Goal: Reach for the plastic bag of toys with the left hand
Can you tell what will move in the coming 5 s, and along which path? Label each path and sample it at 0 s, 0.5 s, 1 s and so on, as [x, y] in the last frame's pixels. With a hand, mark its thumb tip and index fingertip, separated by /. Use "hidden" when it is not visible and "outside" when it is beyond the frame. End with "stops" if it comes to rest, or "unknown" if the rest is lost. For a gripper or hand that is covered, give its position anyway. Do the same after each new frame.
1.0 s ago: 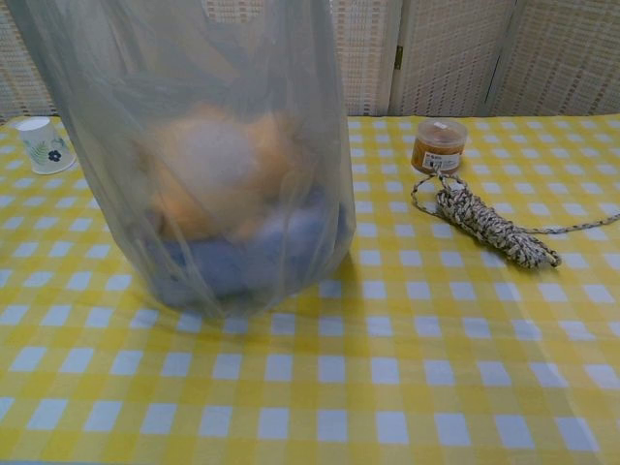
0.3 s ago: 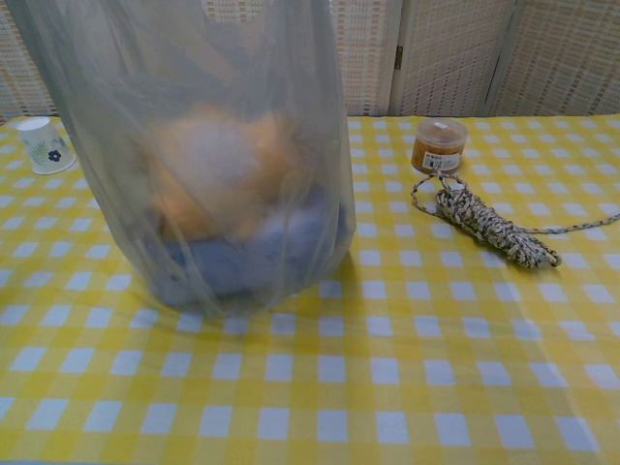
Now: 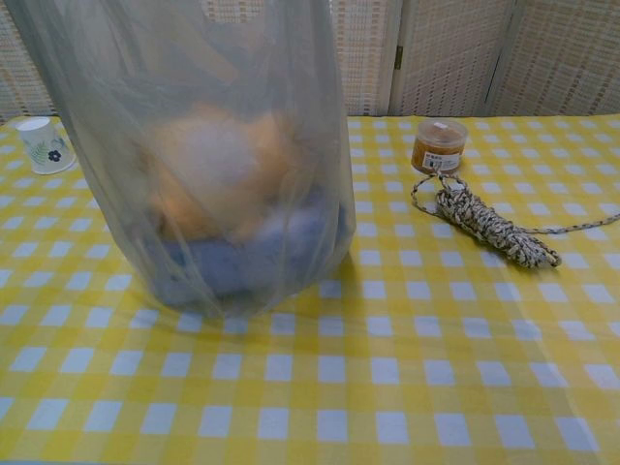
translucent plastic bag of toys: [209, 151] [208, 151] [206, 152] [206, 153] [205, 154] [207, 156] [218, 163] [227, 169] [232, 174] [238, 169] [229, 159]
left black robot hand: outside outside outside outside [15, 52]/[125, 4] [68, 48]/[181, 1] [141, 39]/[262, 0] [188, 31]/[320, 4] [223, 9]/[371, 2] outside outside

